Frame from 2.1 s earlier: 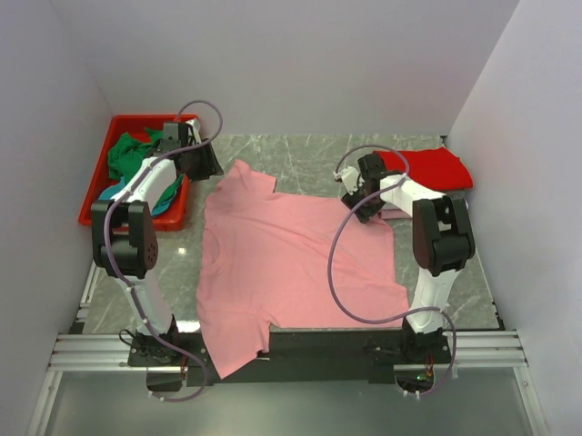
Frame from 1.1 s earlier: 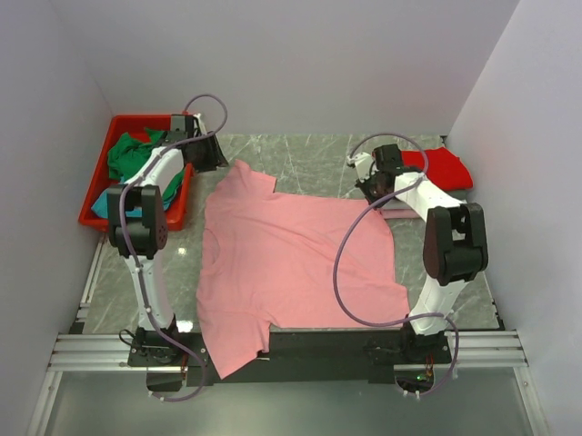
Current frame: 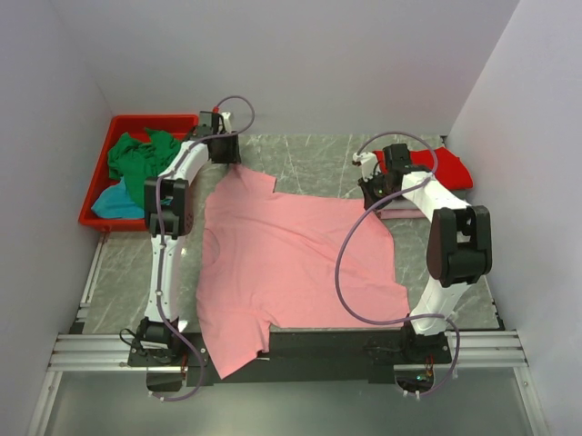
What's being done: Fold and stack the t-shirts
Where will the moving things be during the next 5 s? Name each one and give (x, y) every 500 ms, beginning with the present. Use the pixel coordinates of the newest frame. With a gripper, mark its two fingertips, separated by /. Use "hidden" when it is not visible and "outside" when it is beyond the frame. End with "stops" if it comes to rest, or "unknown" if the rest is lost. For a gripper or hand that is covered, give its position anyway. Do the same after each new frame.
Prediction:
pink t-shirt: (287, 263) (287, 263) (287, 259) (287, 248) (289, 209) (282, 126) (290, 226) (291, 267) (289, 256) (293, 223) (293, 180)
robot's left gripper: (230, 163)/(241, 162) (239, 163)/(241, 163) (239, 157)/(239, 157) (232, 124)/(232, 124) (219, 101)/(219, 101) outside (53, 37)/(53, 37) (214, 143)/(214, 143) (231, 156)/(231, 156) (210, 114)/(210, 114) (197, 106)/(197, 106)
robot's right gripper: (366, 208)/(366, 208) (367, 209)/(367, 209) (367, 211)/(367, 211) (371, 194)/(371, 194) (380, 153)/(380, 153) (507, 80)/(507, 80) (522, 83)/(522, 83) (384, 176)/(384, 176) (378, 178)/(378, 178) (392, 142)/(392, 142) (400, 135)/(400, 135)

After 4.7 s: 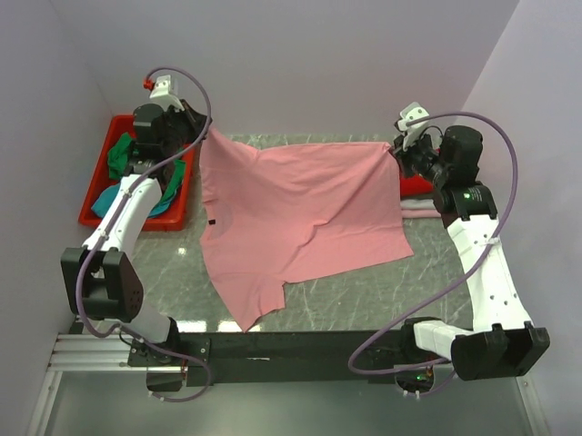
pink t-shirt: (294, 215) (293, 150) (293, 235) (289, 266) (290, 264) (291, 256) stops
robot's left gripper: (210, 118)/(210, 118) (106, 78)/(106, 78) (9, 111)/(9, 111) (207, 144)/(207, 144) (224, 155)/(224, 155) (224, 149)/(224, 149) (224, 145)/(224, 145) (216, 134)/(216, 134) (220, 145)/(220, 145) stops
robot's right gripper: (391, 148)/(391, 148) (452, 106)/(452, 106) (535, 115)/(535, 115) (389, 179)/(389, 179) (375, 184)/(375, 184) (373, 171)/(373, 171) (368, 177)/(368, 177) (367, 177)/(367, 177) (366, 172)/(366, 172) (370, 174)/(370, 174) (378, 173)/(378, 173)

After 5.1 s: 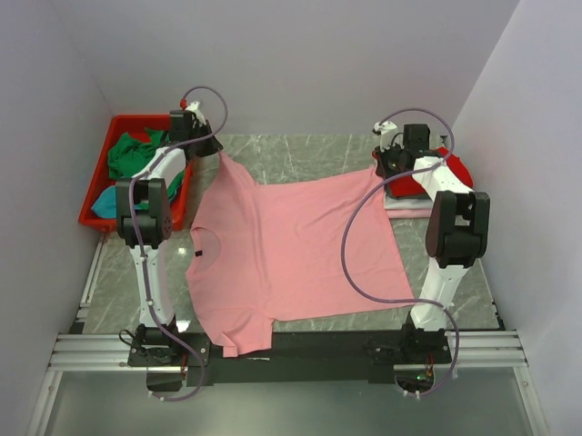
robot's left gripper: (222, 148)/(222, 148) (225, 149)/(225, 149) (227, 163)/(227, 163) (224, 158)/(224, 158) (220, 157)/(220, 157) (217, 168)/(217, 168) (214, 173)/(214, 173) (216, 179)/(216, 179) (216, 183)/(216, 183) (219, 190)/(219, 190) (218, 195)/(218, 195)
robot's right gripper: (378, 173)/(378, 173) (371, 175)/(371, 175) (370, 174)/(370, 174) (371, 174)/(371, 174) (377, 177)/(377, 177) (379, 180)/(379, 180) (378, 181)/(378, 181) (378, 180)/(378, 180) (378, 179)/(378, 179) (377, 180)/(377, 180) (374, 184)/(374, 184)

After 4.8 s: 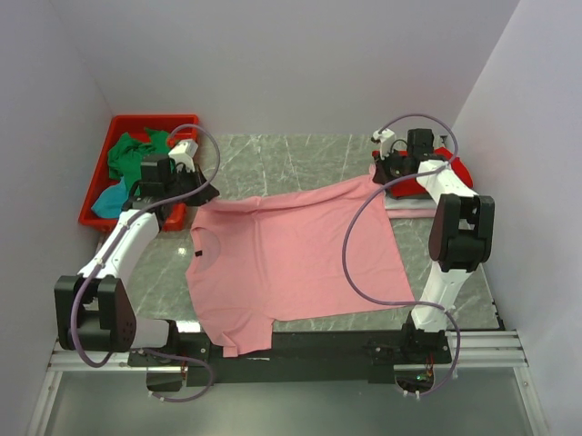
robot's left gripper: (218, 192)/(218, 192) (218, 197)/(218, 197) (216, 204)/(216, 204) (215, 209)/(215, 209) (215, 212)/(215, 212) (219, 218)/(219, 218) (222, 233)/(229, 233) (228, 212)/(242, 212) (239, 228)/(253, 229) (241, 233)/(250, 234) (249, 234)/(249, 234)
robot's right gripper: (374, 180)/(374, 180) (375, 188)/(375, 188) (379, 190)/(379, 190) (381, 200)/(391, 189) (378, 201)/(387, 189) (376, 204)/(385, 193) (375, 203)/(384, 192) (373, 207)/(382, 195) (370, 215)/(378, 203) stops

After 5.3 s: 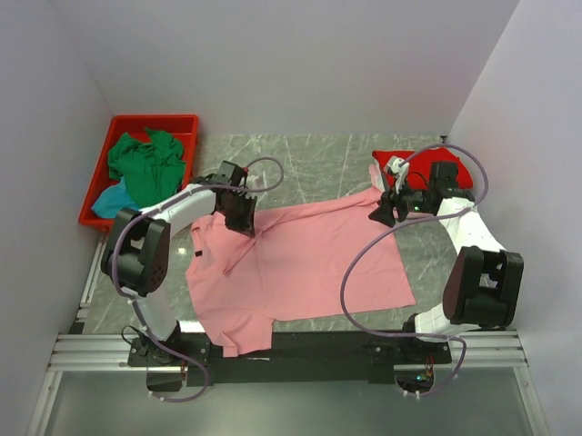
robot's left gripper: (254, 236)/(254, 236) (266, 239)/(266, 239) (281, 253)/(291, 256) (262, 225)/(280, 229) (273, 215)/(286, 218) (271, 217)/(280, 220) (269, 224)/(275, 226) (271, 223)/(271, 223) stops
robot's right gripper: (369, 216)/(377, 204) (370, 215)/(379, 203) (372, 216)/(381, 204) (376, 188)/(387, 179) (371, 187)/(383, 179) (371, 187)/(382, 180) (372, 182)/(383, 175) (371, 185)/(381, 178) (367, 188)/(375, 183) (369, 191)/(373, 188) (374, 190)/(374, 190)

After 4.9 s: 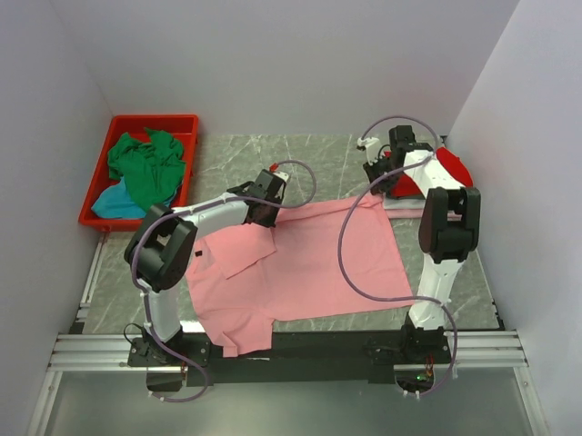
robot's left gripper: (270, 222)/(270, 222) (268, 224)/(268, 224) (268, 225)/(269, 226) (264, 223)/(275, 227) (236, 210)/(249, 210) (208, 218)/(219, 213) (198, 224)/(209, 219) (198, 225)/(207, 219) (196, 219)/(205, 214) (197, 218)/(207, 213) (190, 219)/(202, 212)
robot's right gripper: (373, 193)/(373, 193) (385, 191)/(385, 191) (385, 203)/(385, 203) (391, 214)/(397, 208) (379, 208)/(387, 201) (375, 198)/(385, 192) (373, 199)/(383, 192) (377, 199)/(381, 196) (375, 194)/(375, 194) (374, 187)/(374, 187) (372, 192)/(380, 186)

